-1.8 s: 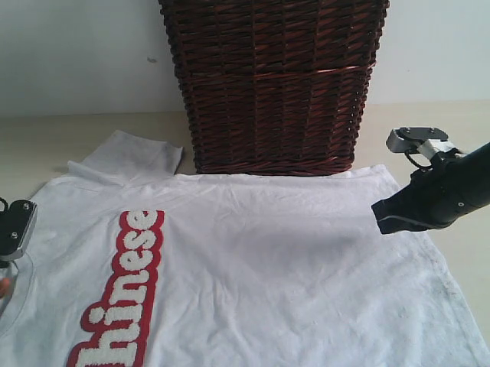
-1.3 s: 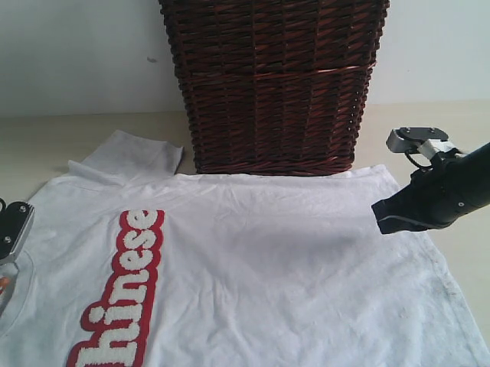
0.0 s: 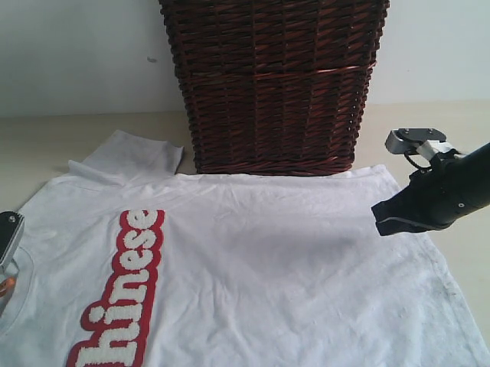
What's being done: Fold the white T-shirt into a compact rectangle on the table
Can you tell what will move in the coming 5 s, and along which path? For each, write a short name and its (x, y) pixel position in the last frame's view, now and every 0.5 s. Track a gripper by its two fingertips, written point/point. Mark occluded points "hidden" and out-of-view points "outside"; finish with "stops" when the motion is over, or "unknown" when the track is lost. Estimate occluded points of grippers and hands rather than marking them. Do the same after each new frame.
robot's right gripper: (378, 229)/(378, 229) (378, 229)/(378, 229) (377, 227)/(377, 227) (372, 206)/(372, 206) (395, 126)/(395, 125) (459, 214)/(463, 192) (439, 291)/(431, 237) (449, 297)/(429, 243) (450, 300)/(427, 242) (450, 294)/(433, 254) (441, 270)/(440, 266)

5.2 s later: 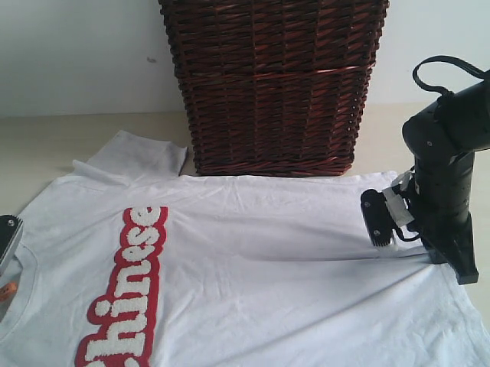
white T-shirt with red lettering: (237, 270) (237, 270) (237, 270) (237, 270) (236, 271) (221, 267) (212, 218) (211, 143) (213, 183) (195, 224) (175, 239)
robot's right gripper: (441, 270)/(440, 266) (442, 269)/(441, 265) (442, 269)/(441, 265) (443, 270)/(441, 265) (442, 270)/(441, 266) (437, 264)/(435, 259) (434, 188)/(435, 183) outside outside (448, 199)/(448, 194) (360, 157)/(363, 147)

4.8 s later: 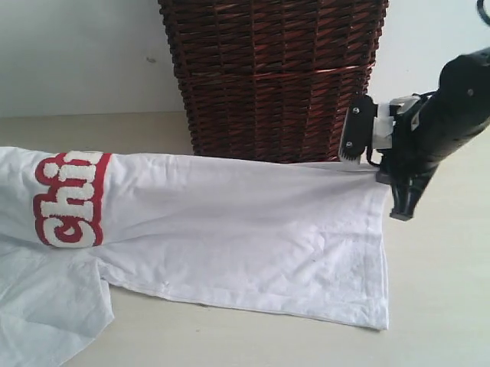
white T-shirt with red lettering: (178, 239) (172, 241) (172, 241) (173, 242) (180, 250) (195, 265) (196, 265) (197, 265) (219, 270) (225, 270) (225, 269)
robot's left gripper: outside outside outside (26, 224)/(27, 225) (21, 240)/(21, 240) (8, 297)/(10, 301) (67, 309)/outside (79, 335)/(83, 364) (47, 290)/(45, 299) (110, 216)/(102, 240) (108, 192)/(105, 223)
robot's right gripper: (387, 179)/(388, 174) (343, 138)/(359, 108) (349, 164)/(350, 163) (347, 226)/(347, 226) (357, 260)/(357, 260) (394, 293)/(394, 292) (388, 221)/(388, 221) (385, 212)/(385, 212) (381, 203)/(381, 203) (371, 167)/(372, 167) (371, 166)/(371, 166)

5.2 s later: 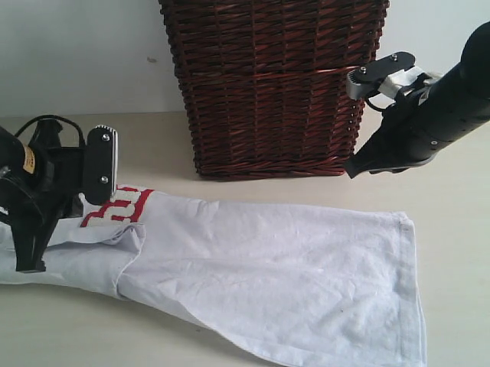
white T-shirt with red lettering: (225, 269) (225, 269) (225, 268) (225, 268) (225, 268) (225, 268) (217, 268) (184, 268) (134, 268) (160, 257) (221, 290)
robot's left gripper: (80, 213)/(80, 215) (79, 260)/(79, 260) (91, 208)/(91, 208) (69, 181)/(69, 181) outside outside/(14, 225) (22, 247)/(28, 245) outside outside (98, 137)/(103, 139) (234, 259)/(238, 264)
robot's right gripper: (370, 166)/(371, 166) (370, 165)/(370, 165) (367, 152)/(367, 152) (364, 154)/(364, 154) (325, 171)/(347, 167) (310, 179)/(327, 172) (306, 177)/(323, 169) (306, 180)/(322, 172) (305, 179)/(321, 171) (321, 172)/(333, 165) (394, 91)/(394, 91)

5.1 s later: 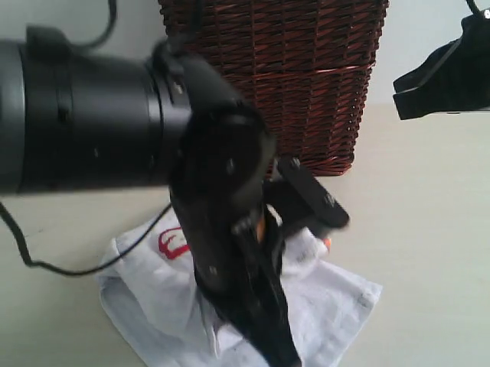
white T-shirt with red lettering: (234, 299) (259, 313) (259, 313) (259, 313) (258, 314) (254, 309) (242, 279) (233, 255) stops
robot's left gripper: (247, 302)/(251, 309) outside outside outside outside outside (321, 333)/(321, 333) (310, 240)/(311, 241) (222, 102)/(222, 103) outside outside
robot's right gripper: (396, 91)/(396, 91) (395, 92)/(395, 92) (394, 92)/(394, 92) (394, 92)/(394, 91) (393, 91)/(393, 91) (393, 91)/(393, 91) (392, 91)/(392, 91) (392, 91)/(392, 91) (448, 36)/(448, 36) outside outside

